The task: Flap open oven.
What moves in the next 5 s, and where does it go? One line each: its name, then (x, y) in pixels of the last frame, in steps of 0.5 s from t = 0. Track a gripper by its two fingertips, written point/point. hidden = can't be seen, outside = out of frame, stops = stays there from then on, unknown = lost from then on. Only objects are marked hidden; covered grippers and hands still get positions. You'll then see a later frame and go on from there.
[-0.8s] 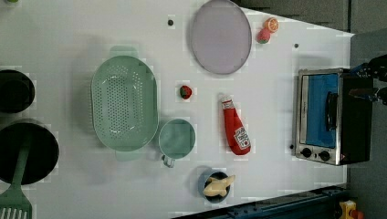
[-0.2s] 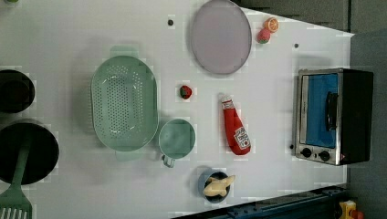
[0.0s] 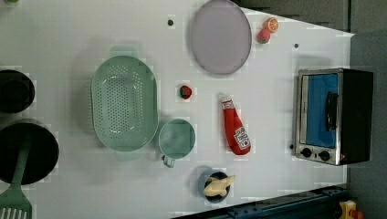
blue oven door with black handle: (322, 111) (322, 111) (322, 111) (322, 111) (322, 111) (322, 111) (322, 111) (320, 111) (317, 111) (304, 110) (291, 109)
robot gripper: outside (363, 139)/(359, 133) (363, 138)/(361, 134) (369, 128)/(367, 127) (361, 118)/(359, 117) (337, 120)/(336, 118) (330, 120)/(329, 117) (326, 117)/(325, 115) (319, 115)/(318, 113) (293, 113)/(293, 111) (270, 115)/(273, 112)

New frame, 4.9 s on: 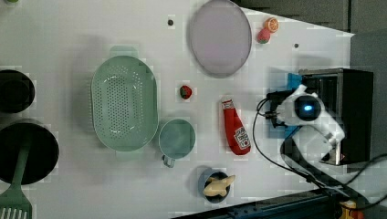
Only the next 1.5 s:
robot gripper: (270, 116)/(273, 113) (267, 111)/(271, 110) (270, 93)/(274, 89) (310, 86)/(315, 79)

